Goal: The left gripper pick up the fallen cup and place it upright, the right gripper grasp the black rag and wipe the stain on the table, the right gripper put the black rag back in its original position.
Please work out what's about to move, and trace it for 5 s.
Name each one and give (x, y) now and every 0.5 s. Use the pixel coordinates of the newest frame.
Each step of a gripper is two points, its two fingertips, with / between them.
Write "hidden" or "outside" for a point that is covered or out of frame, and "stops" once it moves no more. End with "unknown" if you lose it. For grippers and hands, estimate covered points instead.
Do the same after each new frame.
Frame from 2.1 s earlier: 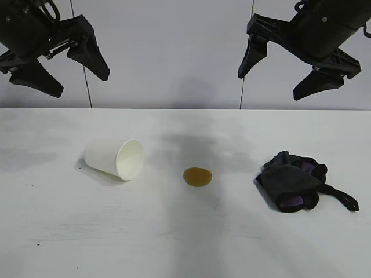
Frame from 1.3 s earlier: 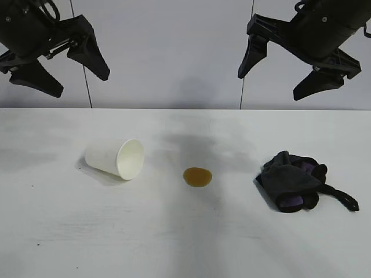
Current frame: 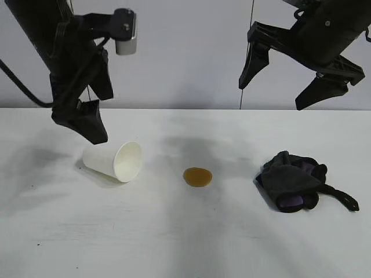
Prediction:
white paper cup: (112, 161) (113, 160) (113, 160) (113, 161) (115, 138) (119, 103) (111, 88) (116, 134) (120, 155) (117, 162) (117, 162)
robot's left gripper: (121, 136)/(109, 164) (133, 149)/(116, 178) (134, 160)/(117, 188) (132, 173)/(120, 194) (144, 155)/(139, 173) (137, 77)/(139, 85) (135, 109)/(138, 119) (143, 144)/(145, 157) (143, 149)/(145, 167) (135, 104)/(144, 109) (85, 86)/(113, 75)

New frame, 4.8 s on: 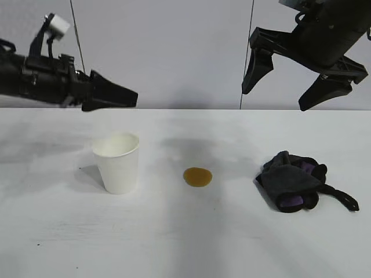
black rag: (297, 182) (297, 182) (297, 182) (297, 183) (273, 176) (230, 164) (210, 157) (238, 164) (242, 175) (209, 183) (224, 169)
robot's left gripper: (92, 82)/(115, 72) (71, 84)/(104, 74) (80, 82)/(113, 68) (80, 82)/(113, 68) (80, 82)/(113, 68) (80, 82)/(113, 68) (80, 84)/(112, 70) (78, 84)/(111, 71) stops
robot's right gripper: (254, 100)/(290, 110) (257, 105)/(294, 114) (289, 145)/(329, 148) (286, 186)/(306, 189) (281, 166)/(283, 166) (205, 138)/(206, 138) (193, 183)/(194, 183) (249, 172)/(251, 172) (213, 196)/(215, 196) (198, 173)/(199, 173) (257, 183)/(259, 183)

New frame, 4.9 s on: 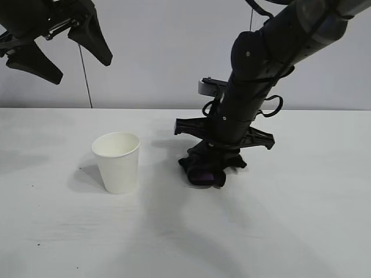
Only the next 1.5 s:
black rag: (209, 164) (271, 186) stops
robot's left gripper: (77, 85)/(110, 72) (76, 92)/(109, 78) (77, 105)/(111, 91) (78, 105)/(112, 90)
robot's right gripper: (240, 176)/(242, 176) (256, 148)/(293, 153) (261, 108)/(297, 124) (265, 111)/(301, 126)

